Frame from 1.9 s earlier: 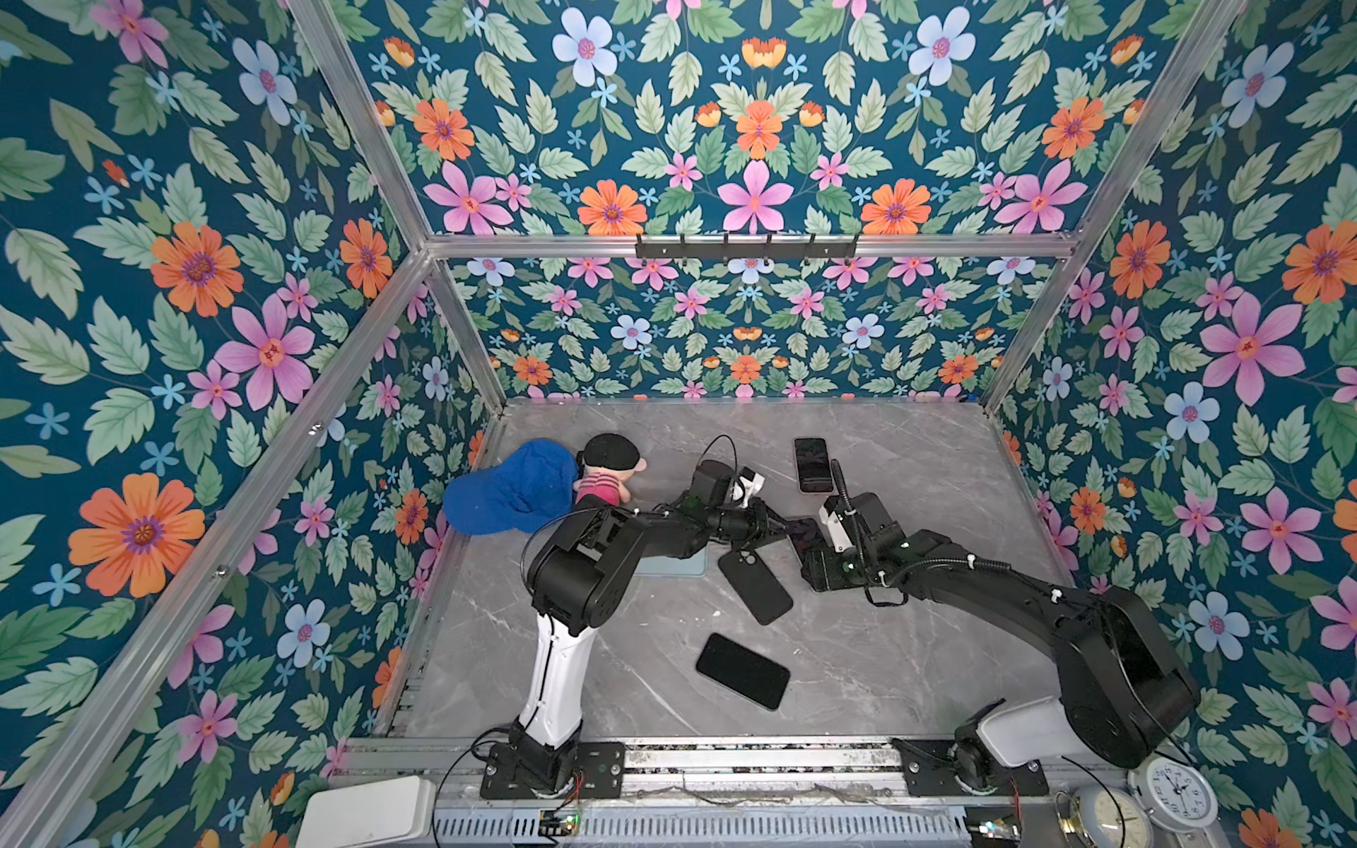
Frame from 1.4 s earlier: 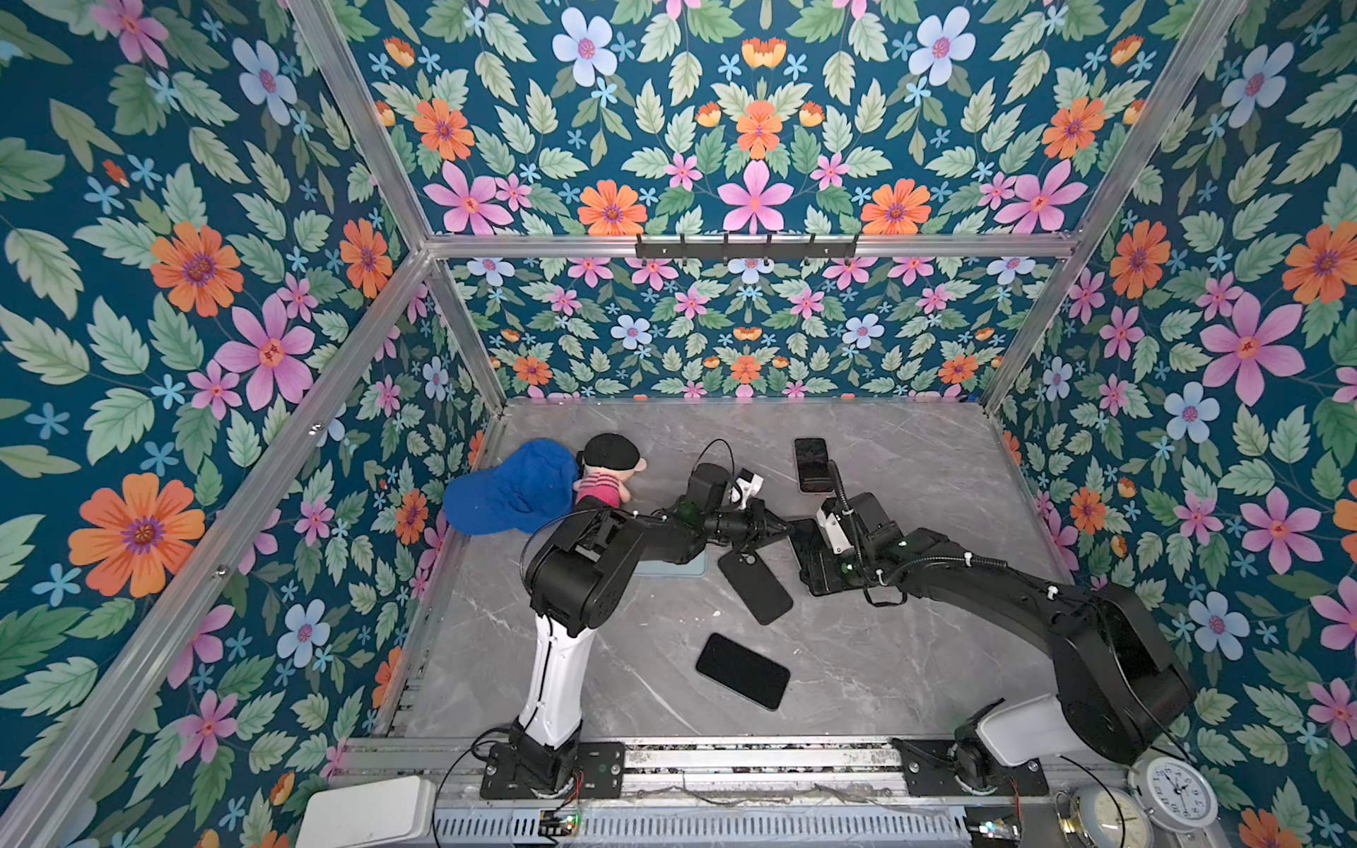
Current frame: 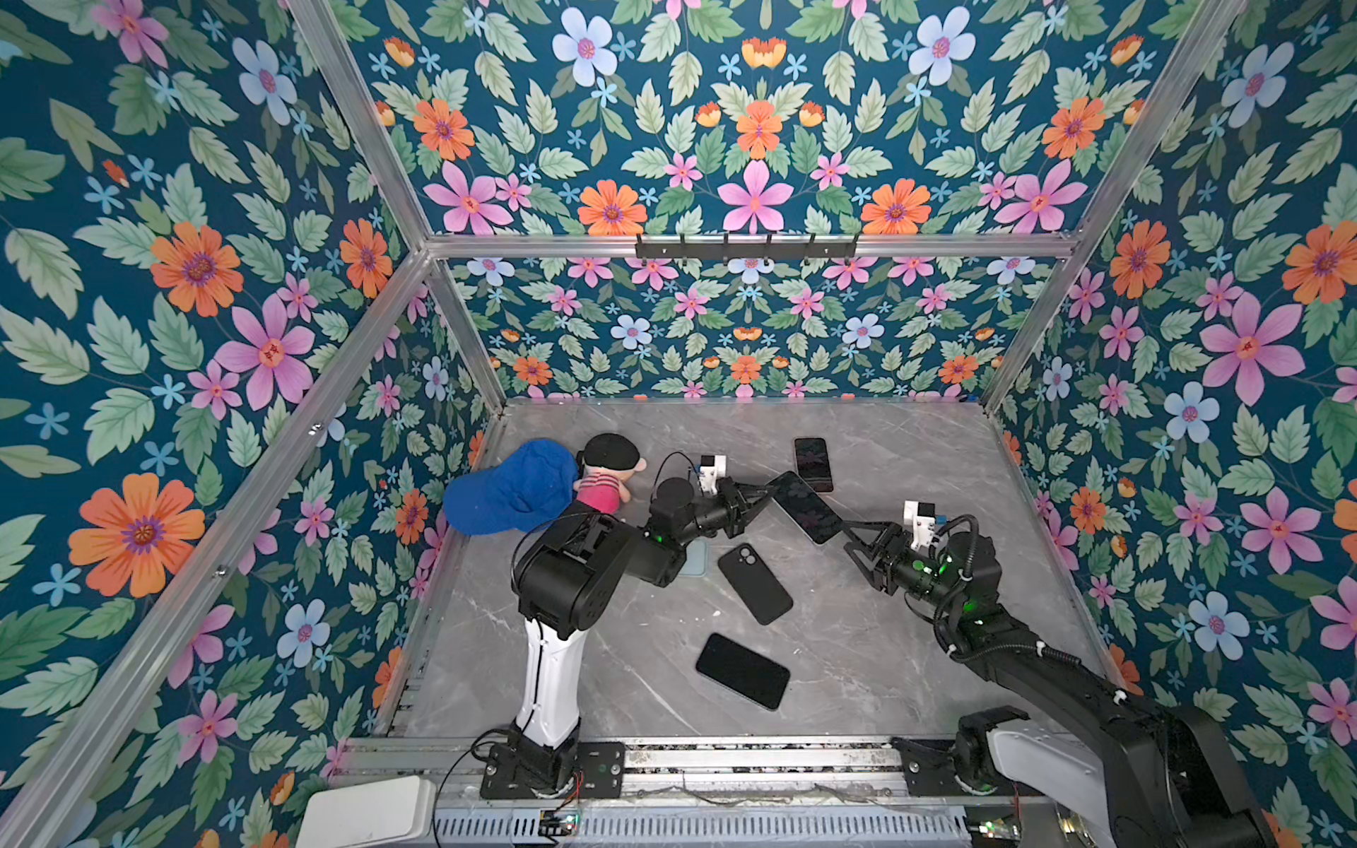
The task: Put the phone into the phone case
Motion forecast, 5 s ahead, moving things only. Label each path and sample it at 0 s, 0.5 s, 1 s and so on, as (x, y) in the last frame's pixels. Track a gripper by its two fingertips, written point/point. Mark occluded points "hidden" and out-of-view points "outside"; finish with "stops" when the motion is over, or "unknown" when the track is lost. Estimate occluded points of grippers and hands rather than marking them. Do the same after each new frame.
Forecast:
black smartphone: (806, 507) (806, 504) (806, 501) (805, 511) (802, 527) (796, 533) (791, 536) (790, 536) (789, 537) (787, 542) (782, 551)
robot's left gripper: (773, 490)/(774, 488) (773, 486)/(773, 483) (773, 485)/(773, 483) (762, 505)/(766, 490) (739, 553)/(757, 535) (726, 602)/(751, 586) (735, 605)/(759, 589) (744, 605)/(768, 589) (754, 598)/(777, 582) (762, 590)/(784, 574) (730, 555)/(752, 540)
robot's right gripper: (842, 525)/(844, 544) (833, 522)/(833, 535) (832, 523)/(832, 527) (833, 531)/(833, 532) (829, 541)/(830, 543) (823, 548)/(823, 550) (818, 551)/(819, 552) (818, 549)/(818, 551) (817, 550)/(818, 552) (819, 551)/(819, 552) (809, 560)/(810, 561)

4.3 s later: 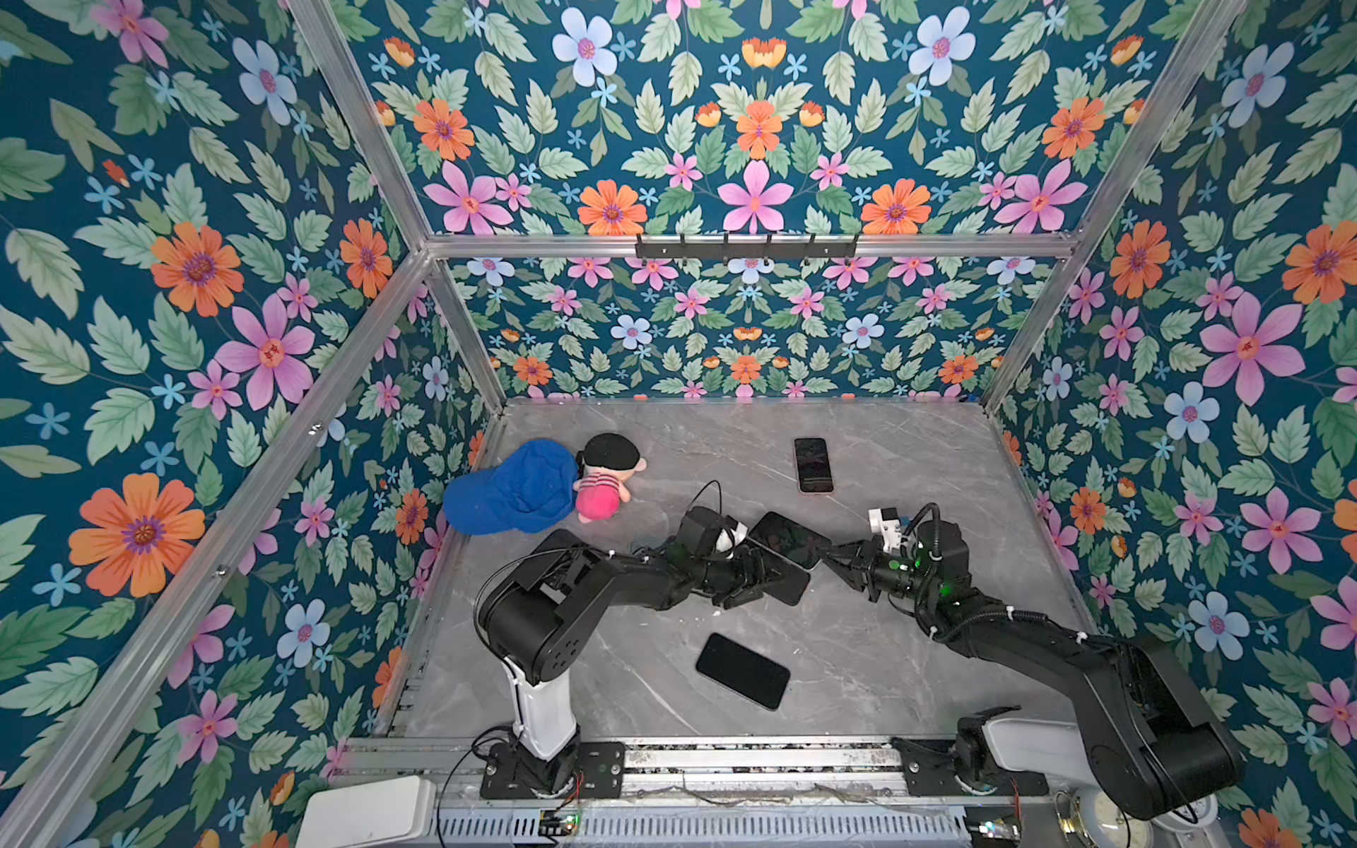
black smartphone: (789, 538) (785, 547) (776, 555) (770, 562) (767, 562) stops
robot's left gripper: (763, 592)/(785, 577) (743, 573)/(765, 558) (725, 554)/(747, 539) (725, 559)/(746, 544) (726, 560)/(747, 544) (725, 559)/(746, 544) (726, 555)/(747, 540) (721, 547)/(743, 534) (724, 551)/(747, 538) (722, 555)/(744, 541) (717, 560)/(734, 554)
robot's right gripper: (818, 552)/(819, 553) (813, 554)/(813, 555) (806, 563)/(806, 564) (800, 568)/(800, 570) (797, 568)/(798, 569) (797, 571)/(797, 572) (795, 576)/(796, 577) (794, 578)/(794, 580) (794, 581)/(797, 587) (795, 579)/(804, 590) (793, 587)/(805, 598)

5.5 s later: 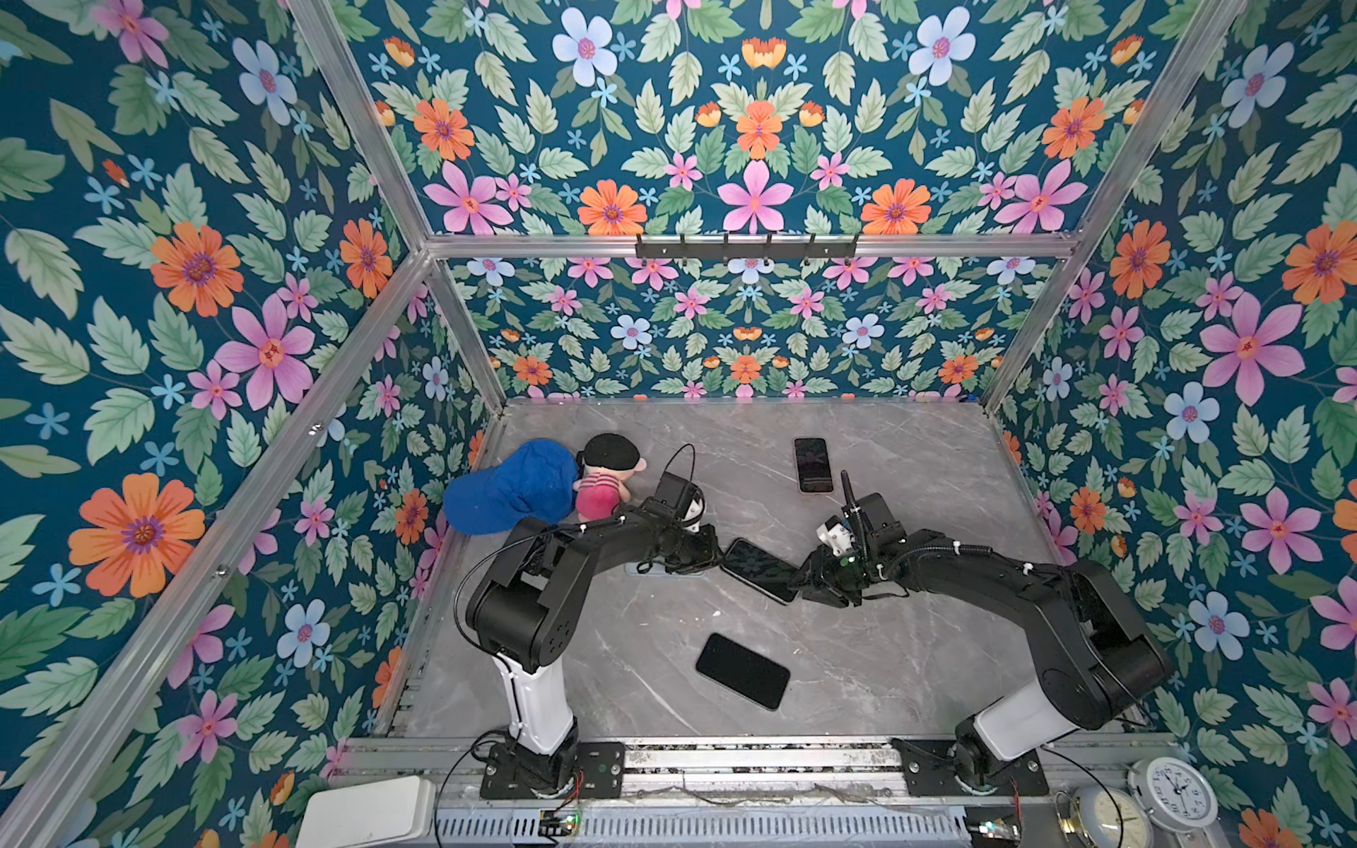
robot's left gripper: (715, 563)/(724, 561) (717, 564)/(723, 562) (716, 548)/(730, 545) (724, 547)/(738, 544) (730, 547)/(739, 545) (734, 547)/(742, 546) (735, 547)/(745, 545) (729, 546)/(747, 543) (724, 562)/(751, 558) (736, 582)/(763, 577) (757, 571)/(773, 568)
robot's right gripper: (788, 585)/(801, 594) (788, 583)/(802, 593) (791, 584)/(802, 591) (792, 587)/(802, 593) (791, 588)/(799, 592) (792, 591)/(798, 594) (790, 594)/(796, 597) (789, 583)/(800, 589) (797, 565)/(814, 570) (788, 570)/(806, 575) (789, 581)/(804, 587)

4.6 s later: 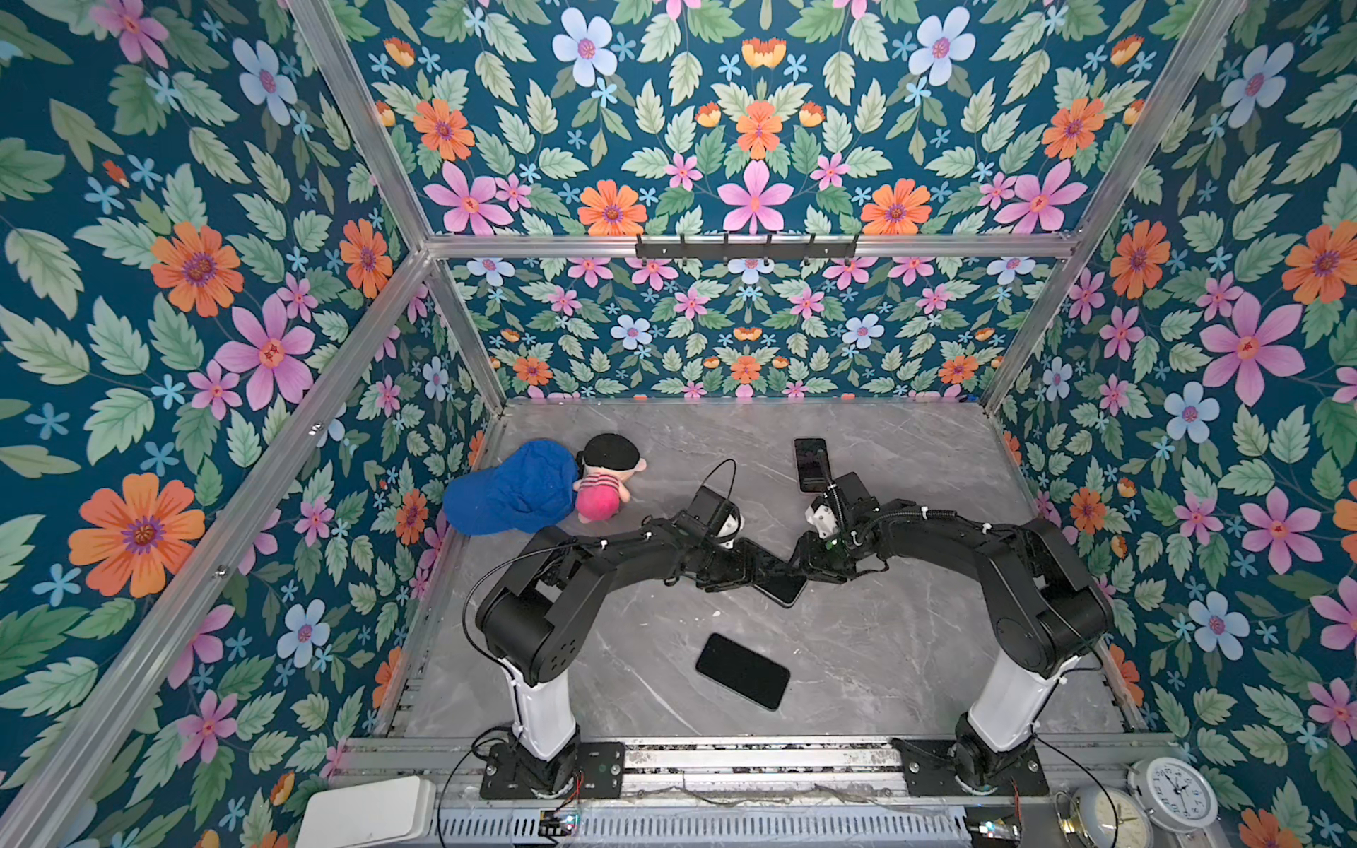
robot's left gripper: (741, 583)/(767, 578) (759, 568)/(775, 565) (763, 561)/(777, 559) (751, 571)/(763, 569) (763, 578)/(769, 577) stops

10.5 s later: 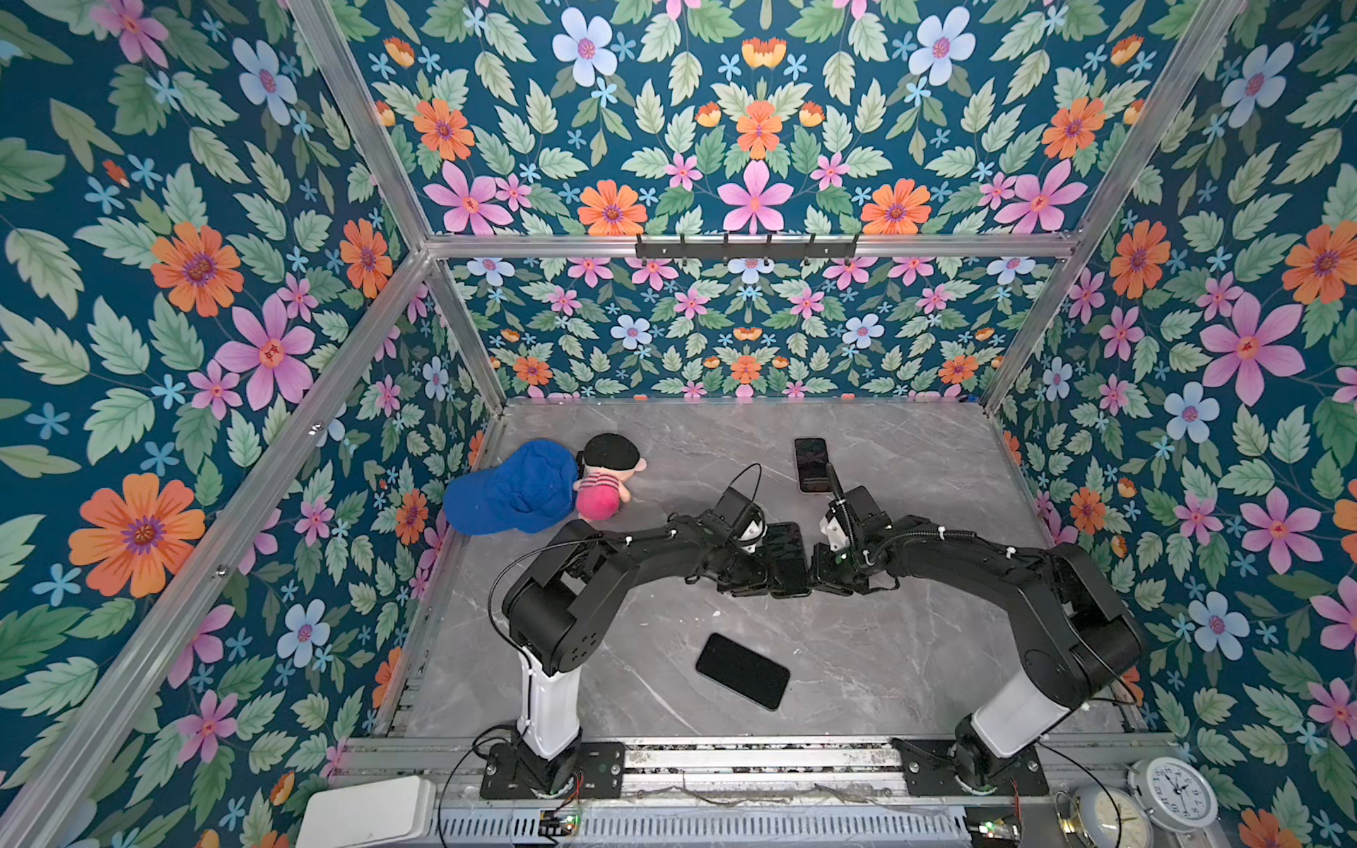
robot's left gripper: (768, 591)/(784, 588) (770, 592)/(785, 588) (770, 592)/(785, 589) (770, 592)/(785, 588) (770, 588)/(785, 585) (757, 583)/(776, 579) (728, 578)/(763, 571) (716, 578)/(753, 569) (715, 579)/(753, 570) (715, 579)/(753, 569) (720, 568)/(758, 559)
robot's right gripper: (804, 583)/(813, 586) (802, 586)/(809, 589) (805, 586)/(808, 587) (808, 586)/(808, 586) (808, 584)/(814, 586) (803, 576)/(823, 581) (781, 570)/(817, 575) (773, 569)/(811, 573) (767, 572)/(807, 572) (771, 571)/(808, 572) (793, 555)/(830, 557)

